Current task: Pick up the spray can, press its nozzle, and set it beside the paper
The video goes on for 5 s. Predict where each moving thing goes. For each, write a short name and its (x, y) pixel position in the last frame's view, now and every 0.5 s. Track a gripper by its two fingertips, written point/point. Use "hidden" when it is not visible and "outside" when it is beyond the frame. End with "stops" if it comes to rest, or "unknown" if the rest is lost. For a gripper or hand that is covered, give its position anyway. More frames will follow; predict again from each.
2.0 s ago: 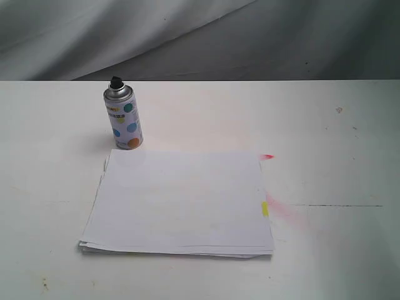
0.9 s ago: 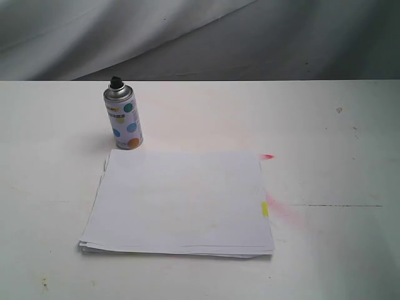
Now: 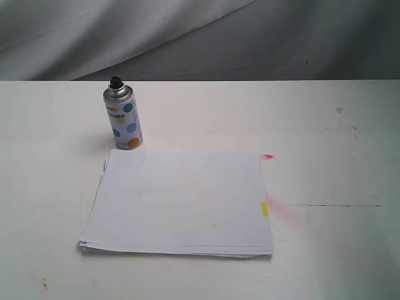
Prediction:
robot's left gripper: outside outside (66, 116)/(66, 116) (106, 130)/(106, 130) (98, 126)/(120, 128) (85, 124)/(138, 130) (94, 132)/(145, 137) (109, 120)/(157, 127) (101, 108)/(146, 113) (104, 116)/(148, 122) (108, 111)/(143, 116)

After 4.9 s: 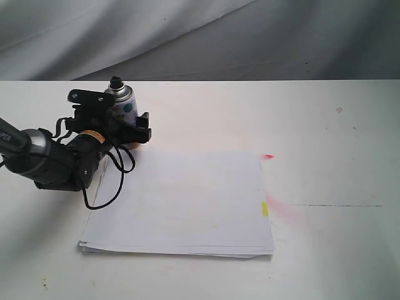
spray can with coloured dots: (123, 115) (122, 114) (106, 66) (94, 92) (117, 112) (127, 130) (136, 141) (135, 143) (128, 141) (126, 142) (124, 142)
robot's left gripper: (104, 111)/(147, 117) (112, 110)/(140, 115) (97, 63)/(129, 75) (92, 86)/(123, 111) (114, 96)/(138, 129) (122, 114)/(141, 147) (137, 129)/(154, 161) (135, 130)/(149, 164) (80, 123)/(104, 153) (104, 126)/(119, 159) (125, 126)/(135, 160)

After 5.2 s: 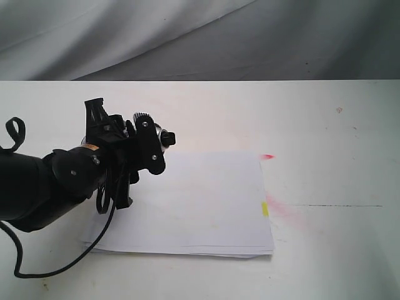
spray can with coloured dots: (123, 142) (123, 143) (124, 143) (123, 143) (121, 143) (121, 143) (120, 143) (119, 143) (119, 143) (118, 143) (114, 143)
robot's left gripper: (125, 126)/(135, 160) (126, 127)/(135, 161) (126, 127)/(136, 161) (126, 127)/(135, 161) (122, 129)/(133, 163) (122, 129)/(133, 163) (119, 132)/(132, 165) (118, 132)/(131, 165) (117, 132)/(131, 165) (117, 133)/(131, 166) (111, 133)/(126, 165)
robot's right gripper: outside outside outside (334, 39)/(334, 39) (224, 126)/(224, 126) (193, 130)/(193, 130) (172, 134)/(172, 134) (173, 131)/(173, 131) (170, 137)/(170, 137) (169, 131)/(169, 131) (152, 142)/(152, 142)

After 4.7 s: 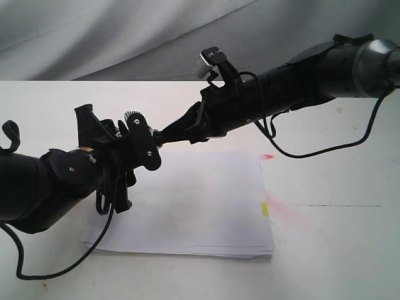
spray can with coloured dots: (118, 143) (112, 142) (109, 142) (109, 142) (109, 141) (111, 141) (113, 141) (90, 116) (47, 85) (55, 85) (76, 121)
robot's left gripper: (116, 132)/(130, 166) (111, 132)/(126, 165) (110, 131)/(125, 163) (109, 130)/(124, 163) (109, 130)/(124, 163) (110, 130)/(125, 163) (112, 131)/(127, 163) (105, 121)/(130, 149) (21, 73)/(64, 76) (32, 68)/(71, 66) (68, 117)/(101, 118)
robot's right gripper: (164, 136)/(164, 136) (151, 144)/(151, 144) (154, 141)/(154, 141) (153, 139)/(153, 139) (152, 135)/(152, 135) (157, 128)/(157, 128) (204, 105)/(204, 105) (218, 78)/(218, 78) (254, 60)/(254, 60) (258, 70)/(258, 70) (259, 75)/(259, 75)

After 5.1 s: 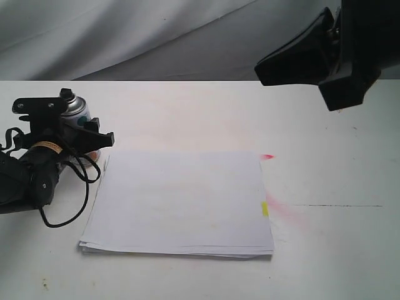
robot's left gripper: (66, 122)/(98, 121) (66, 125)/(98, 124) (67, 128)/(99, 127) (74, 127)/(106, 128) (65, 107)/(101, 107) (17, 35)/(62, 32) outside outside outside stops
robot's right gripper: (259, 75)/(259, 75) (259, 75)/(259, 75) (259, 75)/(259, 75) (259, 75)/(259, 75) (259, 75)/(259, 75) (280, 44)/(280, 44) outside (399, 109)/(399, 109) (369, 110)/(369, 110) outside outside

